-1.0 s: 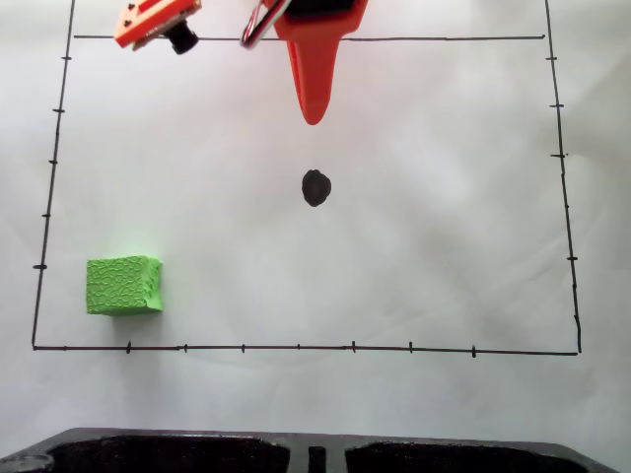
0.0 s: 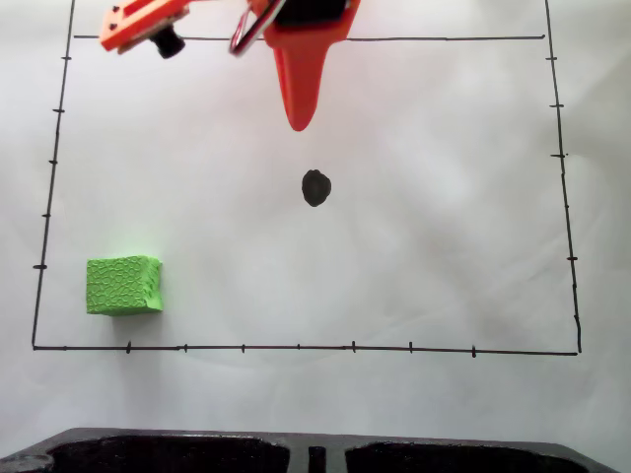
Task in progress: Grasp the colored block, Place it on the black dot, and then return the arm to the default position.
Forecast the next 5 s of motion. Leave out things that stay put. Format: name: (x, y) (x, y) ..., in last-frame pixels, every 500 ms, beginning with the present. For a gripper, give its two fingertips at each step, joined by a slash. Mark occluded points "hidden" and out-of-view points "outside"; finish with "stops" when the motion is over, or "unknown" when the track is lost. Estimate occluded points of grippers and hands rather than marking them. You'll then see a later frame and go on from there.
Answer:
green foam block: (124, 286) (124, 286) (124, 286) (124, 286) (124, 286) (124, 286) (124, 286) (124, 286) (130, 283) (152, 258) (208, 228)
orange robot gripper: (300, 128)/(297, 127) (254, 143)/(253, 141) (158, 189)/(162, 184) (83, 236)/(93, 225) (74, 285)/(91, 243) (62, 328)/(90, 238) (90, 325)/(110, 241) (111, 331)/(123, 258) (122, 311)/(129, 261) (144, 285)/(151, 236) (202, 253)/(207, 207)

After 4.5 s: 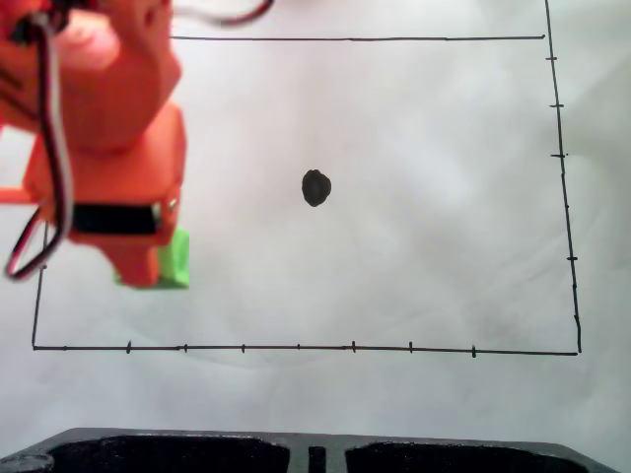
green foam block: (152, 258) (208, 228) (264, 198) (307, 180) (311, 183) stops
orange robot gripper: (144, 285)/(151, 236) (202, 253)/(207, 207) (261, 222)/(264, 178) (307, 205)/(308, 161) (312, 219)/(310, 157) (318, 200)/(304, 127) (309, 133)/(288, 79) (283, 96)/(274, 81) (272, 108)/(271, 105) (269, 118)/(269, 115) (268, 122)/(268, 119)

